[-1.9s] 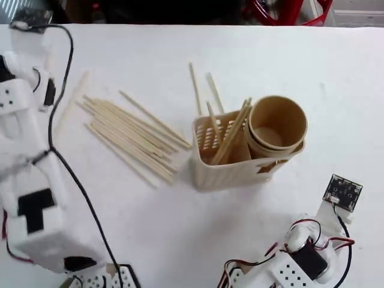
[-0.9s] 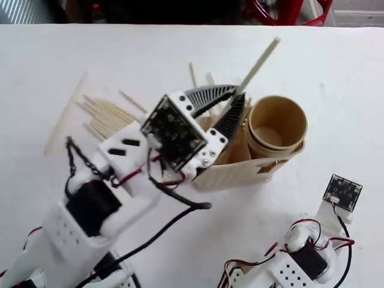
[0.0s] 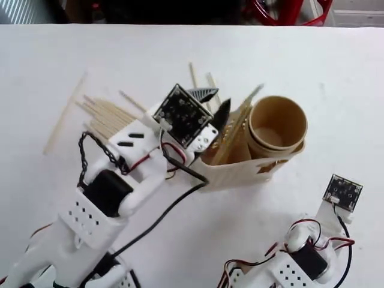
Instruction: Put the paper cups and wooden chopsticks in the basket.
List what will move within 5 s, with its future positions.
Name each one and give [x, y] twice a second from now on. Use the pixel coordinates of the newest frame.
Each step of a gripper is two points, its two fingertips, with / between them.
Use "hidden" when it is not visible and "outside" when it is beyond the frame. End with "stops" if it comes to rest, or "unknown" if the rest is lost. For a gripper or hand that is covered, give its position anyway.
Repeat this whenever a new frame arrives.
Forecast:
wooden chopstick: [235, 120] [232, 126] [229, 132] stops
wooden chopstick: [65, 113] [65, 113] [65, 113] [65, 113] [67, 113] [33, 120] [41, 149] [63, 163] [65, 161] [68, 156] [55, 115]
left gripper: [219, 89]/[230, 98] [143, 97]/[154, 103] [67, 104]/[78, 108] [57, 109]/[68, 113] [64, 108]/[71, 111] [34, 110]/[39, 112] [44, 139]/[49, 142] [62, 155]/[69, 158] [65, 151]/[71, 154] [70, 145]/[76, 148] [56, 99]/[62, 101]

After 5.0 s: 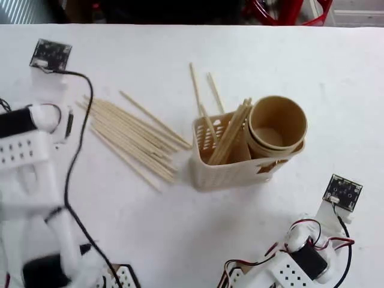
wooden chopstick: [55, 115] [156, 93] [227, 84] [237, 112] [228, 136] stops
wooden chopstick: [131, 153] [131, 153] [131, 153] [131, 153] [131, 153] [131, 153] [131, 152] [131, 152] [132, 152] [131, 154] [122, 159]
left gripper: [56, 99]/[62, 101] [155, 84]/[162, 89] [225, 79]/[232, 85] [232, 84]/[241, 90] [182, 79]/[192, 83] [113, 114]/[124, 114] [98, 132]/[109, 130] [103, 144]/[113, 140] [104, 144]/[114, 140] [103, 144]/[110, 139] [95, 140]/[100, 137]

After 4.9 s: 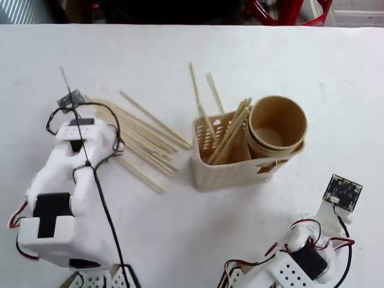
wooden chopstick: [124, 163] [102, 151] [80, 138] [101, 99] [148, 93] [203, 92] [243, 90] [243, 89] [228, 98] [217, 113] [205, 129]
wooden chopstick: [127, 162] [104, 149] [82, 137] [104, 97] [152, 90] [208, 90] [248, 89] [247, 88] [236, 97] [233, 113] [229, 129]
left gripper: [98, 143]/[103, 139] [86, 129]/[91, 126] [74, 114]/[80, 113] [100, 66]/[107, 66] [153, 61]/[162, 65] [208, 72]/[217, 79] [250, 73]/[259, 81] [248, 71]/[257, 77] [204, 78]/[214, 82] [148, 90]/[159, 91] [92, 102]/[104, 100]

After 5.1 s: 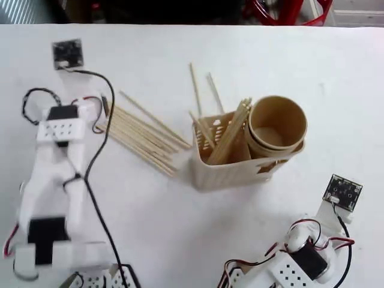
wooden chopstick: [125, 133] [121, 133] [113, 132] [94, 132] [87, 136] [86, 138] [98, 152] [102, 154] [89, 132] [88, 130] [113, 90]
wooden chopstick: [133, 149] [130, 150] [127, 152] [123, 159] [122, 163] [122, 164] [118, 165] stops
wooden chopstick: [134, 145] [133, 146] [131, 149] [126, 156] [124, 159] [123, 159] [120, 156] stops
left gripper: [81, 104]/[93, 102] [96, 113]/[106, 114] [104, 121]/[113, 124] [86, 124]/[95, 126] [78, 126]/[87, 125] [77, 128]/[85, 125] [82, 128]/[88, 125] [84, 123]/[89, 121] [81, 111]/[86, 110] [83, 118]/[88, 117] [110, 86]/[116, 86]

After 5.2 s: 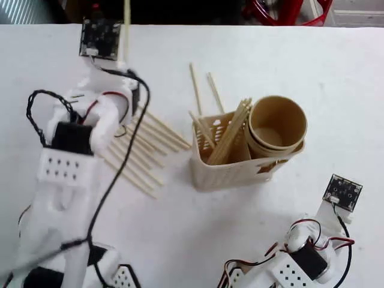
wooden chopstick: [125, 69] [204, 79] [258, 93] [207, 129] [201, 137] stops
wooden chopstick: [116, 167] [116, 167] [116, 167] [116, 167] [116, 167] [116, 167] [116, 166] [115, 165] [112, 163] [110, 161] [105, 156]
wooden chopstick: [119, 157] [119, 157] [119, 157] [119, 157] [119, 157] [120, 156] [120, 156] [118, 156] [115, 156] [112, 156] [107, 153]
left gripper: [122, 68]/[129, 70] [201, 77]/[208, 82] [263, 86]/[270, 93] [252, 92]/[262, 101] [78, 73]/[83, 74] [83, 102]/[91, 100] [88, 131]/[98, 126] [92, 142]/[101, 136] [94, 142]/[103, 137] [97, 141]/[104, 137] [101, 137]/[108, 136]

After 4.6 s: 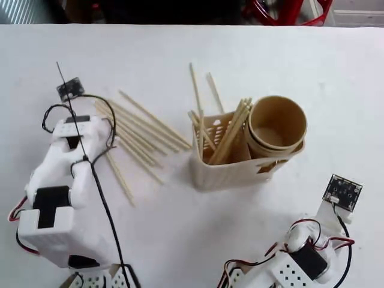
wooden chopstick: [110, 161] [104, 155] [101, 153] [101, 134] [124, 103] [190, 102] [245, 104] [228, 111] [215, 134] stops
wooden chopstick: [111, 156] [106, 153] [104, 152] [104, 132] [127, 101] [193, 98] [250, 98] [236, 102] [227, 131] stops
left gripper: [97, 141]/[104, 137] [102, 135]/[109, 136] [105, 134]/[112, 136] [104, 118]/[110, 121] [125, 89]/[134, 93] [194, 82]/[206, 89] [254, 78]/[266, 88] [240, 70]/[253, 78] [170, 80]/[183, 84] [80, 98]/[93, 97] [93, 122]/[103, 118]

